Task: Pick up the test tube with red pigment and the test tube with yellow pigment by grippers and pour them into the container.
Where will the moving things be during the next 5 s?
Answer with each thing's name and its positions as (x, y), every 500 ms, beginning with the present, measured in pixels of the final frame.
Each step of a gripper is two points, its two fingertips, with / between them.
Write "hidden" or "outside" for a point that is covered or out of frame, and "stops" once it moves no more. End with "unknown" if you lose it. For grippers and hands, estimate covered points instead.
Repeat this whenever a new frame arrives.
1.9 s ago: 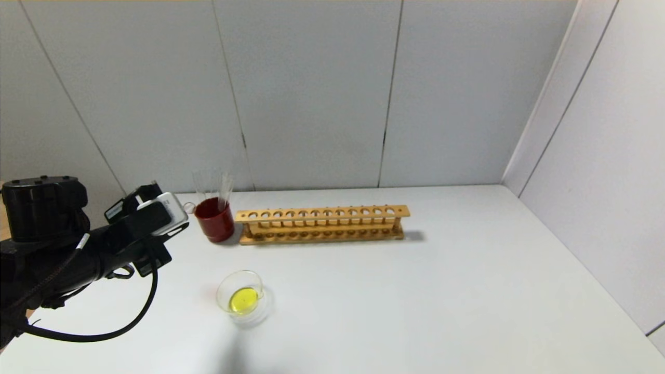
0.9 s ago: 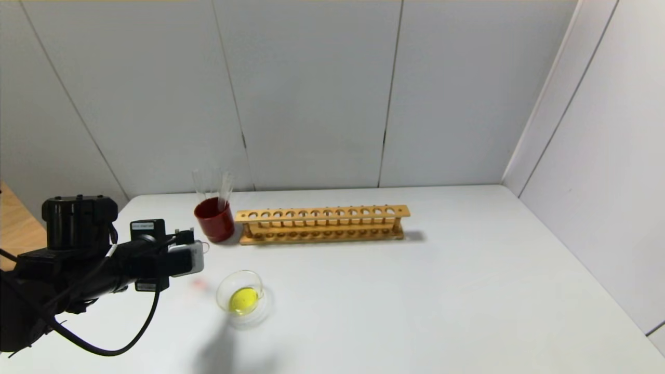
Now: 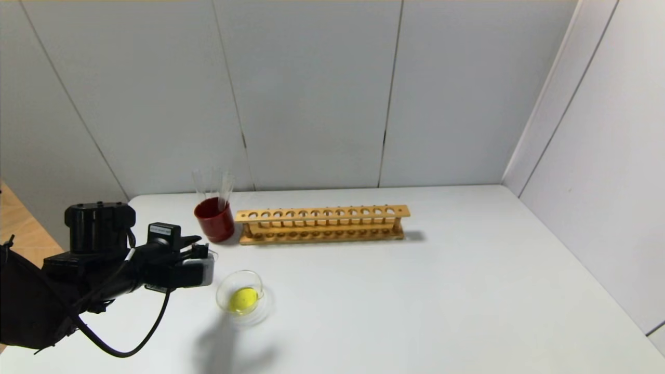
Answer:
glass test tube with red pigment: (189, 256) (194, 258) (203, 263) (205, 268) (206, 273) (207, 268) (208, 263) (209, 258) (208, 252) (207, 248) (205, 245)
robot's left gripper: (198, 239)/(197, 246) (201, 242)/(200, 249) (212, 249)/(210, 256) (207, 246)/(205, 253) (207, 260)/(205, 267) (212, 256)/(209, 262) (210, 256)/(207, 262) (215, 254)/(212, 260) (214, 251)/(211, 257) (214, 247)/(210, 252) (211, 241)/(207, 246)

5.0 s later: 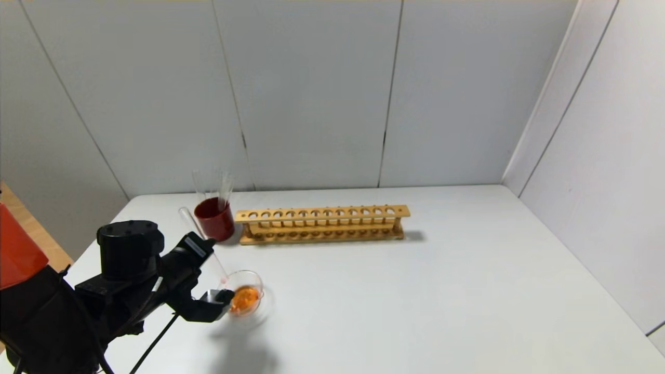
glass test tube with red pigment: (205, 245) (206, 240) (206, 237) (203, 233) (202, 213) (198, 183) (200, 171) (204, 176) (205, 188) (207, 200) (207, 201)
robot's left gripper: (211, 241)/(207, 246) (213, 233)/(209, 238) (213, 234)/(208, 239) (197, 231)/(194, 238) (186, 175)/(190, 181) (180, 150)/(187, 152) (195, 152)/(202, 153) (197, 164)/(204, 165) (203, 176)/(210, 177) (206, 186)/(213, 187) (203, 190)/(210, 190)

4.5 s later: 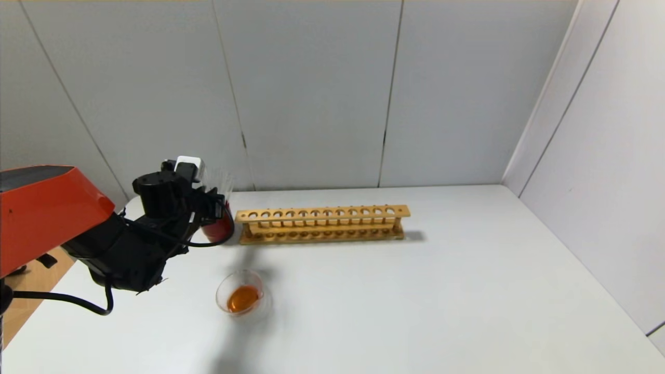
robot's left gripper: (206, 187)/(213, 187) (203, 190)/(211, 190) (188, 179)/(222, 181) (157, 138)/(208, 141) (18, 110)/(106, 108) outside outside outside outside stops

